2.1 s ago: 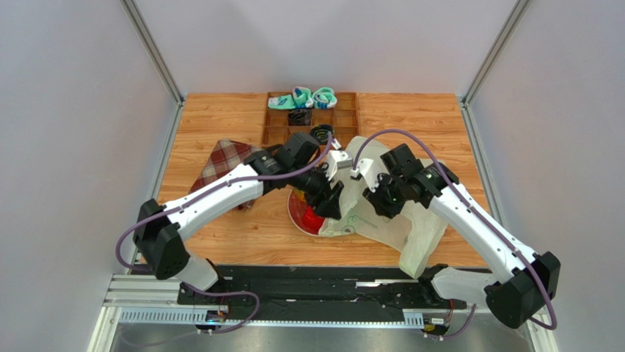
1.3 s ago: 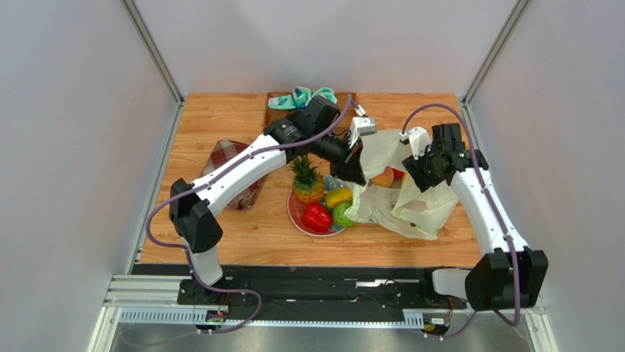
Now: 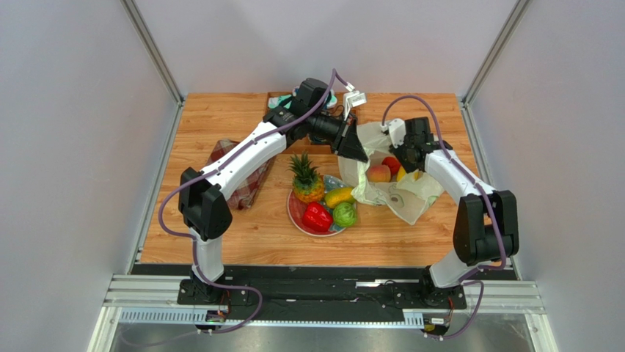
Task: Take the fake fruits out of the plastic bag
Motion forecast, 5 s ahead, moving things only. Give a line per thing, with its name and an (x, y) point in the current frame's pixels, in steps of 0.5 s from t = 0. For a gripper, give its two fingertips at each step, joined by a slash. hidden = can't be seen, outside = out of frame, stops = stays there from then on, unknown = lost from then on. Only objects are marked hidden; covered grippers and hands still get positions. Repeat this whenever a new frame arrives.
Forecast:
pale green plastic bag: (393, 173) (394, 163) (385, 157) (396, 160) (394, 175) stops
yellow mango: (408, 175) (407, 168) (409, 161) (402, 173) (389, 207) (387, 208) (387, 208) (377, 199) (336, 193) (282, 208) (287, 211)
robot's left gripper: (368, 160)/(368, 160) (370, 163)/(370, 163) (369, 165)/(369, 165) (365, 167)/(365, 167) (351, 176)/(351, 176) (351, 178)/(351, 178) (350, 178)/(350, 178) (348, 159)/(358, 168) (304, 120)/(319, 130) (256, 123)/(274, 131) (253, 128)/(271, 137)
robot's right gripper: (407, 166)/(410, 164) (403, 167)/(424, 158) (401, 160)/(413, 155) (398, 171)/(410, 165) (389, 195)/(406, 185) (381, 216)/(388, 203) (384, 212)/(393, 200) (388, 196)/(396, 184) (340, 195)/(343, 179) (276, 219)/(275, 204) (286, 216)/(283, 202)

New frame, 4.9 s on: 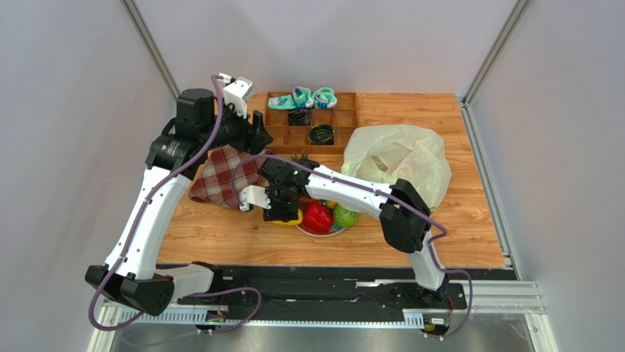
pale green plastic bag: (396, 173) (396, 173) (396, 173) (396, 173) (396, 173) (394, 176) (394, 176) (394, 176) (400, 164) (417, 161) (416, 166)
yellow mango: (286, 214) (291, 209) (295, 210) (300, 211) stops
red bell pepper: (317, 217) (319, 218) (323, 218) (329, 220) stops
robot's left gripper: (255, 129)/(272, 138) (253, 128)/(271, 137) (254, 129)/(272, 137) (257, 129)/(274, 137) (259, 120)/(276, 128) (282, 109)/(296, 119) (325, 159)/(338, 168) (337, 166)/(349, 175) (351, 168)/(353, 169) (360, 165)/(360, 165) (366, 169)/(366, 169)
robot's right gripper: (286, 219)/(284, 205) (286, 213)/(283, 199) (294, 214)/(293, 200) (299, 216)/(300, 201) (298, 219)/(301, 194) (356, 177)/(369, 150) (387, 206)/(401, 189) (385, 203)/(398, 194) (404, 179)/(404, 179) (474, 175)/(486, 173) (399, 172)/(410, 162)

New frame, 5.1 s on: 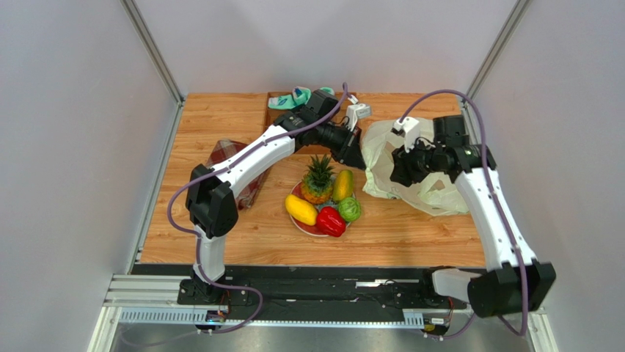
robot's right gripper: (392, 178)/(399, 171) (397, 175)/(401, 172) (410, 160)/(424, 156) (416, 156)/(431, 152) (431, 179)/(431, 179) (455, 164)/(463, 161) (422, 158)/(427, 156) (404, 166)/(413, 164) (407, 163)/(423, 160) (415, 159)/(429, 156) (394, 164)/(394, 164)

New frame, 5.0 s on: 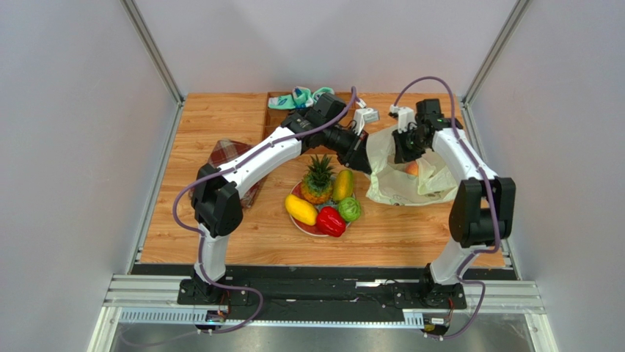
orange peach: (415, 169) hidden (423, 174) (432, 180) (431, 170) (409, 154) (368, 170) (333, 200) (327, 203) (313, 206) (308, 225)
robot's left gripper: (372, 173)/(372, 173) (370, 176)/(370, 176) (370, 177)/(370, 177) (370, 177)/(370, 177) (373, 172)/(373, 172) (377, 166)/(377, 166) (333, 113)/(347, 122) (297, 111)/(314, 121) (299, 119)/(314, 129) (304, 125)/(317, 134) (294, 170)/(307, 176)
robot's right gripper: (397, 162)/(397, 162) (401, 161)/(410, 158) (409, 167)/(428, 162) (423, 182)/(444, 177) (424, 195)/(441, 191) (416, 144)/(433, 137) (366, 180)/(375, 164) (335, 205)/(340, 189) (331, 213)/(339, 190) (349, 210)/(359, 183) (387, 208)/(402, 194)

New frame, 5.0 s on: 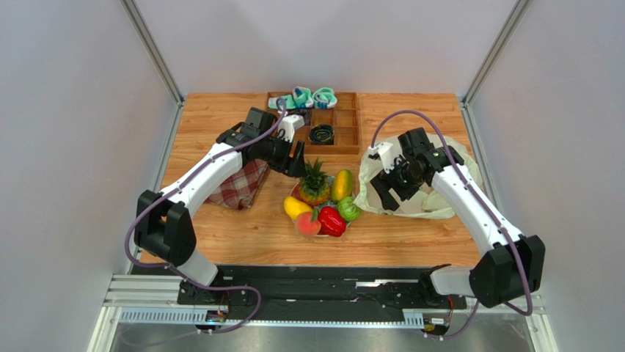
pale green plastic bag: (418, 176) (413, 176) (413, 169) (413, 158) (412, 157) (409, 180) (407, 178) (388, 162) (380, 156) (377, 158) (378, 151)
orange peach: (308, 223) (314, 289) stops
small red-orange fruit: hidden hidden hidden (417, 153) (410, 160) hidden (405, 173) (394, 160) (381, 150) hidden (394, 144)
robot's left gripper: (295, 169)/(308, 175) (293, 164)/(306, 171) (347, 147)/(362, 160) (368, 175)/(368, 175) (375, 159)/(375, 159) (371, 180)/(371, 180) (373, 179)/(373, 179) (374, 179)/(374, 179) (374, 180)/(374, 180) (372, 180)/(372, 180) (373, 161)/(373, 161)
robot's right gripper: (385, 207)/(400, 191) (400, 194)/(413, 185) (420, 190)/(438, 184) (418, 183)/(437, 179) (448, 158)/(472, 154) (404, 184)/(419, 174) (399, 183)/(417, 171) (393, 168)/(410, 158) (373, 154)/(392, 145) (374, 152)/(383, 149) (394, 150)/(404, 144)

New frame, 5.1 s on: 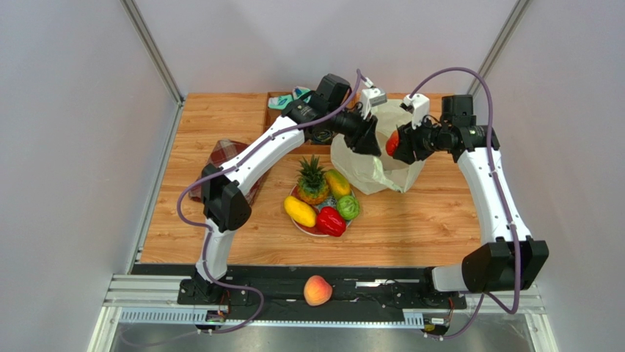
pale green plastic bag: (378, 150) (389, 158) stops
small red-orange fruit: (394, 144) (355, 188) (346, 189) (338, 191) hidden (337, 188) (337, 188) (337, 188) hidden hidden hidden
robot's left gripper: (376, 147)/(380, 153) (314, 93)/(329, 103) (291, 109)/(306, 120) (286, 111)/(301, 121) (258, 123)/(277, 135) (223, 161)/(247, 170) (215, 169)/(240, 177) (225, 163)/(245, 169) (227, 132)/(246, 135) (228, 131)/(246, 132) (235, 132)/(252, 133)
robot's right gripper: (395, 155)/(404, 149) (360, 202)/(363, 188) (341, 202)/(345, 190) (341, 202)/(349, 180) (330, 233)/(327, 204) (333, 310)/(308, 284) (323, 303)/(302, 280) (314, 266)/(302, 247) (332, 212)/(324, 191) (330, 209)/(321, 190) (331, 209)/(319, 186)

